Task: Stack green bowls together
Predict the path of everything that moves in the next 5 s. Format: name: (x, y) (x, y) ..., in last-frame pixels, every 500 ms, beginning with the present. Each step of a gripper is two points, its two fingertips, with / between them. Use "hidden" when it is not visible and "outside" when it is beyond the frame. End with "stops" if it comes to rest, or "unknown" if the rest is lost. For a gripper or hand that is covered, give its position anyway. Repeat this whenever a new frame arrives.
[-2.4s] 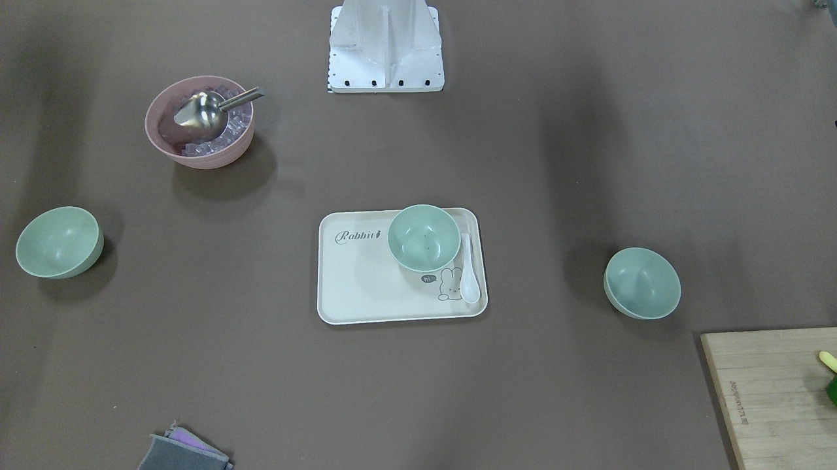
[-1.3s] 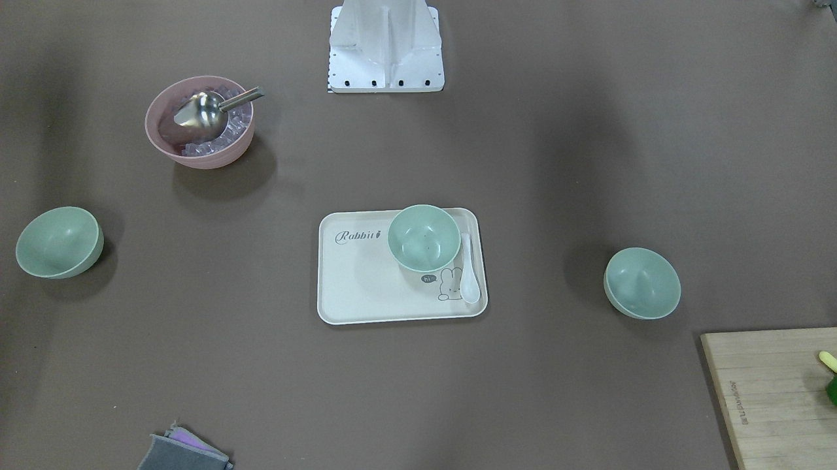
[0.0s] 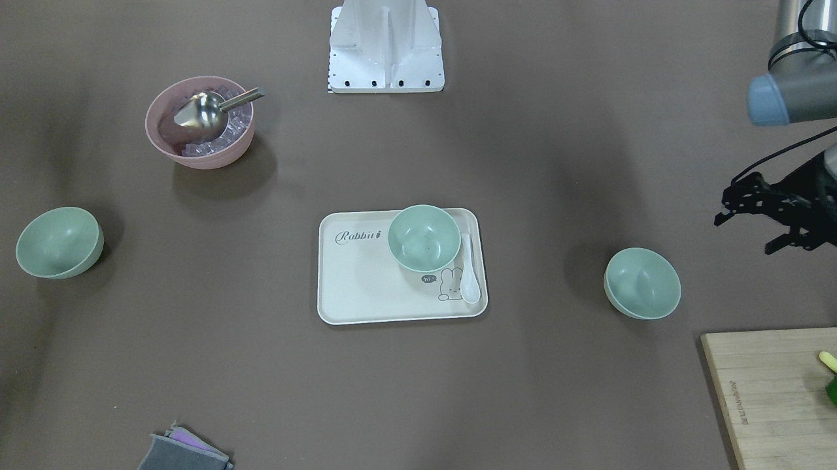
green bowl: (642, 283) (642, 283) (642, 283) (642, 282) (640, 280) (632, 276) (589, 264) (503, 241) (450, 230) (435, 234) (424, 236)
robot's left gripper: (765, 250)/(717, 224) (706, 277)/(661, 256) (689, 286)/(648, 269) (673, 289)/(657, 283) (678, 294)/(667, 290) (671, 293)/(668, 292) (642, 281)/(640, 279) (534, 248)/(532, 247) (469, 246)/(467, 245) stops
robot's right gripper: outside (5, 192)/outside (22, 200)/outside stops

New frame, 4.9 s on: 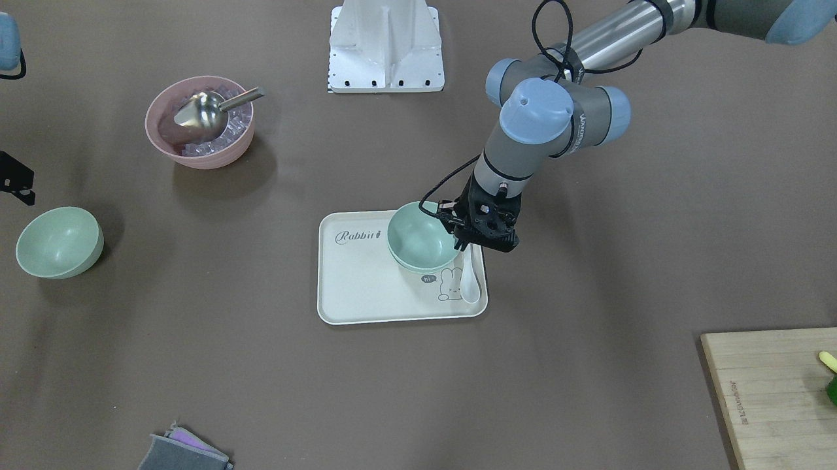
robot's left gripper: (461, 247)/(459, 247) (464, 247)/(462, 246) (458, 241)/(456, 241) (458, 241)/(456, 240) (463, 241)/(448, 237) (486, 236)/(441, 220) (612, 233)/(566, 213) (769, 224)/(721, 206) (785, 219)/(738, 203) stops
robot's right gripper: (28, 202)/outside (29, 202)/outside (31, 202)/outside (32, 202)/outside (33, 202)/outside (33, 202)/outside (29, 201)/outside (24, 206)/outside (23, 242)/outside (29, 249)/outside (38, 250)/(2, 252)

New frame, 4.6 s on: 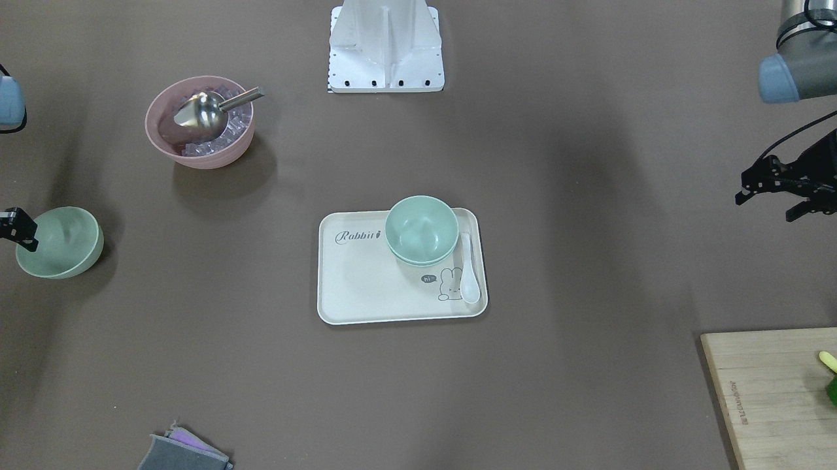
green bowl: (60, 243) (60, 243) (61, 243) (63, 244) (105, 248) (168, 254) (236, 255) (338, 230) (392, 222) (426, 220) (421, 223)
robot's left gripper: (785, 218)/(738, 202) (785, 218)/(738, 202) (785, 218)/(738, 202) (785, 219)/(738, 202) (785, 219)/(738, 202) (785, 216)/(738, 201) (785, 216)/(738, 200) (786, 215)/(740, 200) (819, 200)/(772, 193) (835, 193)/(788, 189) (835, 192)/(788, 188)
robot's right gripper: (31, 249)/outside (39, 250)/(4, 252) (37, 251)/(16, 251) (29, 250)/(22, 250) (36, 251)/(33, 251) (84, 266)/(81, 267) (207, 264)/(204, 265) (306, 233)/(303, 233) (373, 219)/(371, 218) (391, 217)/(388, 217) (386, 220)/(383, 219)

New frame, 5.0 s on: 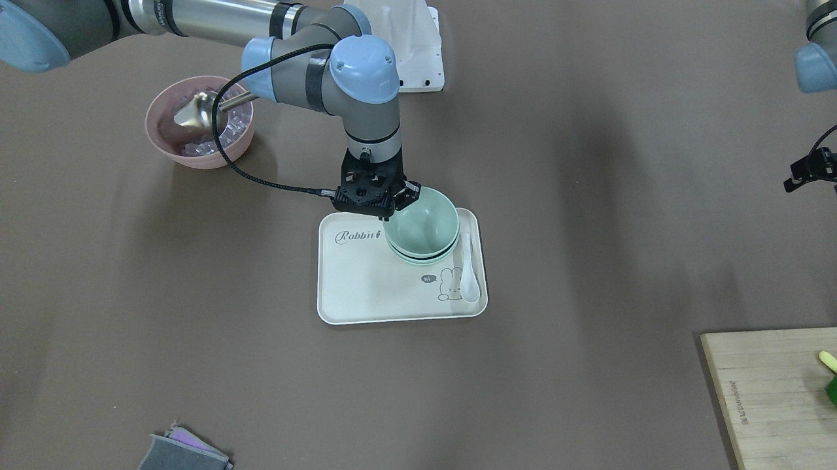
robot's left gripper: (835, 192)/(788, 188) (835, 192)/(788, 188) (834, 192)/(788, 188) (834, 193)/(788, 188) outside/(806, 188) outside outside outside outside outside outside
robot's right gripper: (386, 220)/(383, 219) (387, 225)/(385, 225) (389, 227)/(386, 227) (393, 227)/(382, 226) (397, 224)/(352, 221) (311, 230)/(260, 232) (212, 227)/(154, 231) (50, 206)/outside outside outside outside

